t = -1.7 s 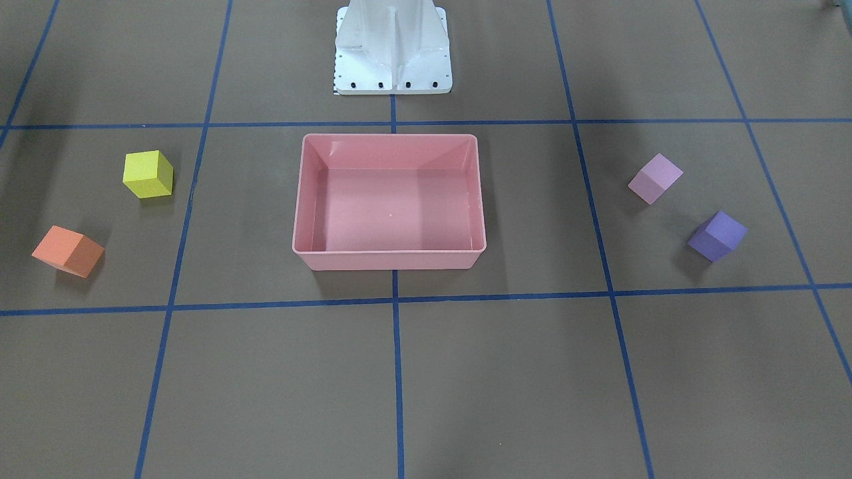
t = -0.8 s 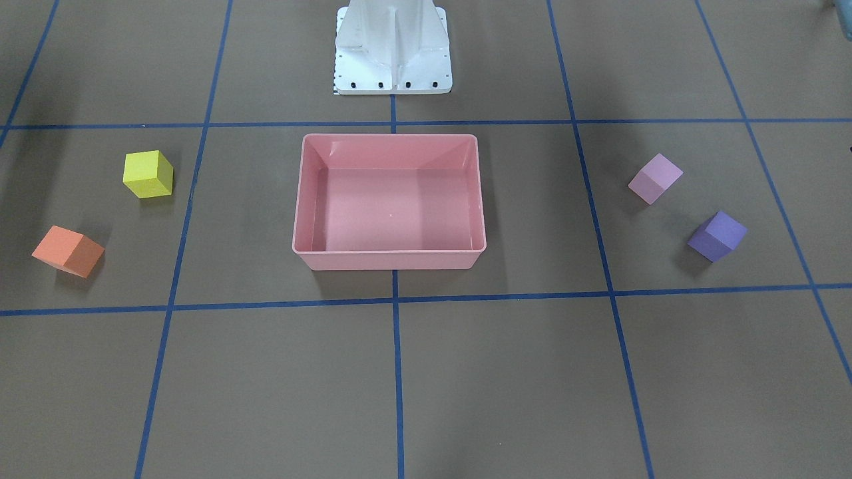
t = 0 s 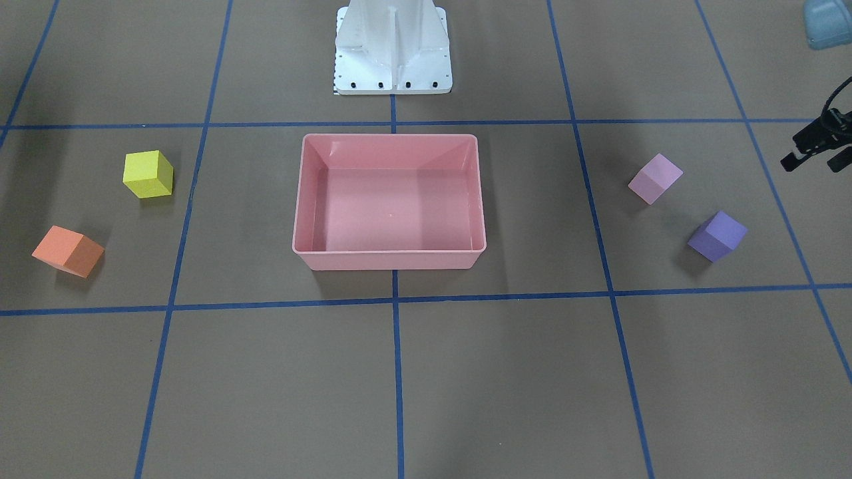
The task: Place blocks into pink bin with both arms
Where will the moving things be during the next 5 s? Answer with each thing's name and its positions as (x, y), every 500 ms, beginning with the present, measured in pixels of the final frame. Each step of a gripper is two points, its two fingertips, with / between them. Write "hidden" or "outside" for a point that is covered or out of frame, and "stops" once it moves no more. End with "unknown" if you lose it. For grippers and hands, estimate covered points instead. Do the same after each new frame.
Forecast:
light pink block: (655, 178) (655, 178) (655, 178) (655, 178) (655, 178) (655, 178) (629, 176) (589, 173) (549, 169) (480, 163) (416, 158)
robot's left gripper: (828, 170)/(785, 169) (743, 170)/(704, 182) (697, 169)/(664, 189) (688, 163)/(657, 183) (678, 163)/(647, 183) (671, 171)/(640, 190) (667, 177)/(646, 191) (652, 167)/(631, 179) (568, 165)/(544, 179) (463, 146)/(438, 161) (430, 149)/(404, 165)
robot's right gripper: outside outside outside outside outside outside outside outside outside (28, 176)/outside (107, 179)/(59, 184)

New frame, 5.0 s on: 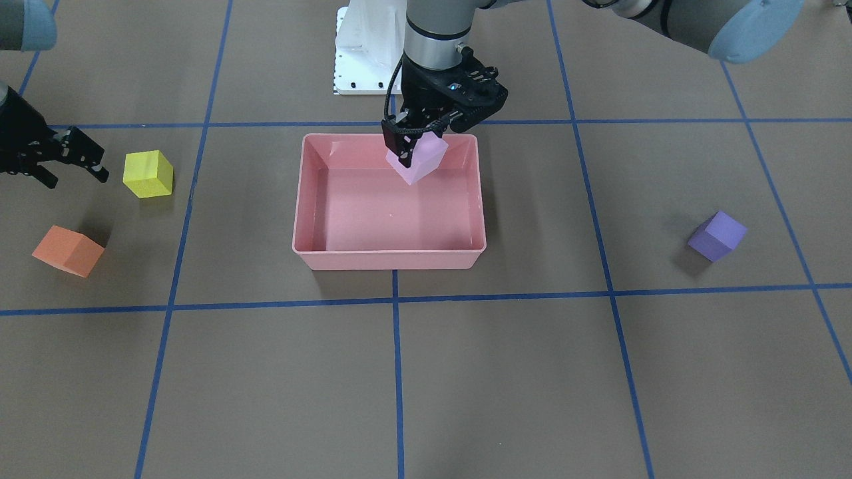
light pink block: (417, 157) (405, 171) (393, 186) (382, 200) stops
yellow block: (148, 174) (148, 174) (148, 174) (148, 174) (149, 174) (150, 173) (195, 170) (252, 174) (310, 179) (357, 188) (351, 219)
robot's left gripper: (432, 149)/(406, 165) (421, 149)/(396, 164) (421, 152)/(395, 167) (428, 145)/(388, 168) (431, 146)/(391, 168) (494, 143)/(447, 160) (611, 166)/(559, 179) (703, 188)/(649, 194) (767, 194)/(716, 206) (776, 210)/(734, 228) (766, 229)/(734, 252)
robot's right gripper: (102, 179)/(54, 185) (150, 173)/(103, 181) (165, 170)/(119, 178) (169, 169)/(123, 177) (159, 174)/(130, 179) (152, 167)/(123, 173) (214, 161)/(180, 166) (302, 146)/(267, 153) (354, 160)/(320, 168) (374, 175)/(340, 185) (383, 173)/(329, 188)

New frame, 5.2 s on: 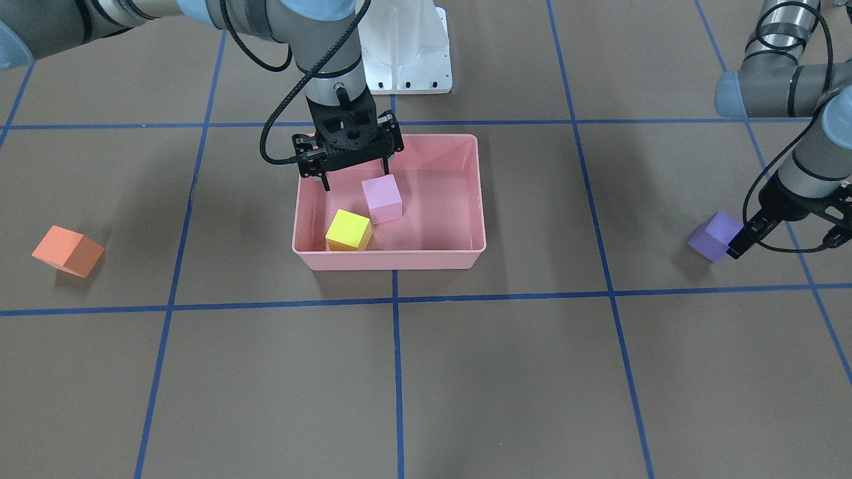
purple block: (718, 236) (718, 236) (718, 236) (718, 236) (721, 237) (730, 242) (715, 246) (697, 250) (676, 250) (655, 247) (636, 245)
robot's left gripper: (762, 230)/(732, 255) (748, 231)/(717, 256) (744, 226)/(715, 251) (727, 224)/(699, 249) (721, 228)/(702, 245) (737, 228)/(715, 246) (718, 233)/(694, 252) (699, 235)/(675, 257) (672, 233)/(648, 256) (644, 226)/(620, 250) (640, 225)/(616, 248)
robot's right gripper: (383, 174)/(329, 189) (375, 178)/(320, 194) (348, 192)/(289, 210) (288, 218)/(226, 238) (237, 233)/(170, 253) (148, 250)/(77, 270) (55, 258)/outside (37, 281)/outside (66, 279)/(20, 269) (81, 260)/(36, 251) (79, 249)/(33, 240)

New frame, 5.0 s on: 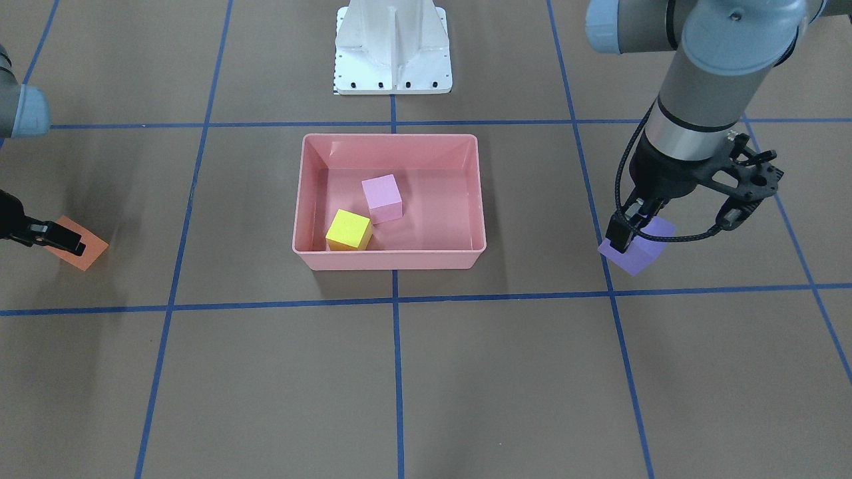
purple block: (636, 245) (634, 244) (632, 243) (600, 236) (535, 225) (461, 215) (408, 214) (394, 229) (386, 237) stops
orange block: (75, 243) (75, 243) (75, 243) (74, 243) (73, 243) (72, 243) (71, 243) (68, 243) (70, 237) (134, 212) (225, 180)
robot's left gripper: (640, 225)/(617, 248) (635, 224)/(612, 247) (637, 225)/(613, 248) (614, 221)/(591, 244) (540, 213)/(516, 235) (449, 205)/(425, 228) (418, 188)/(388, 215) (417, 178)/(379, 210) (424, 160)/(383, 191) (545, 150)/(497, 174) (670, 163)/(614, 178)
robot's right gripper: (80, 250)/(34, 241) (72, 239)/(26, 230) (78, 248)/(35, 234) (79, 250)/(37, 235) (86, 247)/(43, 232) (90, 244)/(48, 229) (88, 243)/(45, 228) (85, 244)/(49, 231) (86, 240)/(57, 230) (130, 219)/(95, 208) (250, 175)/(212, 174)

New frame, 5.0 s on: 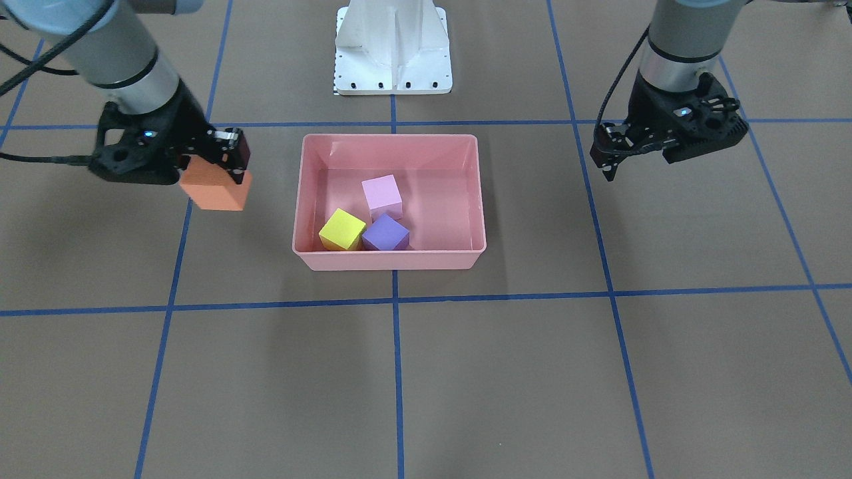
orange block: (216, 182) (322, 151) (372, 160) (415, 172) (416, 207) (417, 217) stops
robot's left gripper: (665, 162)/(609, 177) (695, 177)/(639, 191) (701, 191)/(647, 205) (705, 196)/(652, 210) (707, 200)/(655, 214) (734, 219)/(680, 233) (845, 206)/(779, 210) outside/(832, 169) outside outside outside
robot's right gripper: (239, 179)/(201, 177) (343, 144)/(309, 152) (404, 147)/(372, 157) (436, 146)/(395, 157) (428, 153)/(378, 165) (267, 195)/(206, 212) (32, 231)/outside outside outside outside outside

